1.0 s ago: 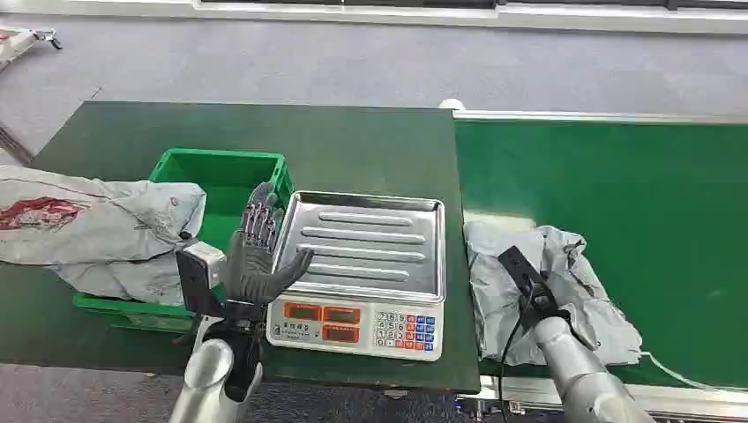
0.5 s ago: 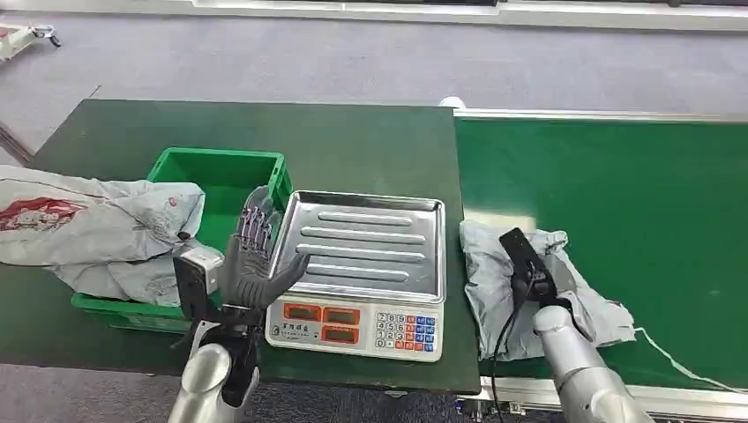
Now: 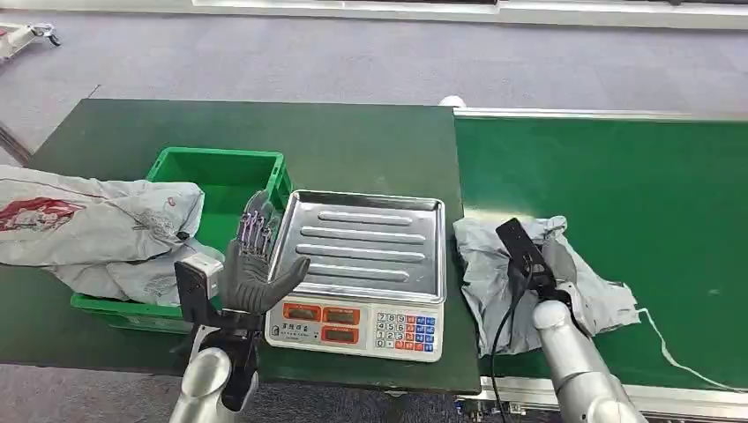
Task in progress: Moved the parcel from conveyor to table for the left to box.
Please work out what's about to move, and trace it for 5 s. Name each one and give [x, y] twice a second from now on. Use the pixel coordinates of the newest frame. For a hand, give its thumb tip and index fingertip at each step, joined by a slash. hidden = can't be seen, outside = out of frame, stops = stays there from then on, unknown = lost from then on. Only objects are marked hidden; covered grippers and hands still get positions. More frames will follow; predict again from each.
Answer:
grey fabric parcel bag: [538, 285] [540, 201] [524, 183] [508, 165] [460, 167] [403, 175] [379, 187] [365, 187] [379, 194] [394, 201] [409, 208]
left robot hand: [305, 258]/[262, 192] [293, 268]/[247, 200] [291, 265]/[243, 198] [288, 263]/[240, 197] [290, 258]/[242, 193] [292, 251]/[245, 188] [296, 245]/[249, 182] [291, 238]/[243, 173] [327, 241]/[298, 179] [364, 244]/[352, 185] [400, 247]/[407, 192]
right robot hand: [522, 250]/[543, 233] [534, 180]/[553, 159] [518, 168]/[534, 147] [501, 157]/[516, 135] [447, 167]/[458, 143] [383, 182]/[392, 158] [362, 182]/[368, 157] [347, 168]/[348, 138] [369, 178]/[381, 139] [390, 187]/[414, 140] [411, 196]/[448, 141]

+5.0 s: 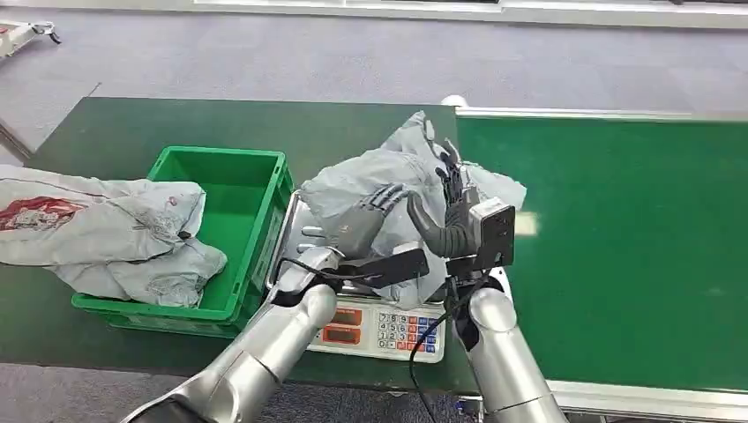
grey fabric parcel bag: [409, 208] [423, 213] [439, 215] [376, 182] [330, 137] [309, 115] [272, 129] [212, 156] [164, 178] [168, 178] [172, 178]
left robot hand: [400, 247]/[407, 192] [418, 252]/[421, 199] [430, 257]/[435, 224] [374, 223]/[381, 199] [338, 153]/[345, 126] [321, 122]/[331, 93] [281, 150]/[290, 119] [218, 200]/[220, 168] [173, 242]/[170, 205] [202, 257]/[199, 198] [230, 272]/[227, 191]
right robot hand: [411, 196]/[448, 141] [413, 190]/[446, 136] [415, 188]/[455, 130] [434, 209]/[475, 147] [452, 238]/[491, 186] [461, 253]/[501, 204] [475, 263]/[517, 216] [496, 277]/[540, 231] [509, 287]/[555, 241] [497, 278]/[539, 231] [484, 269]/[523, 222]

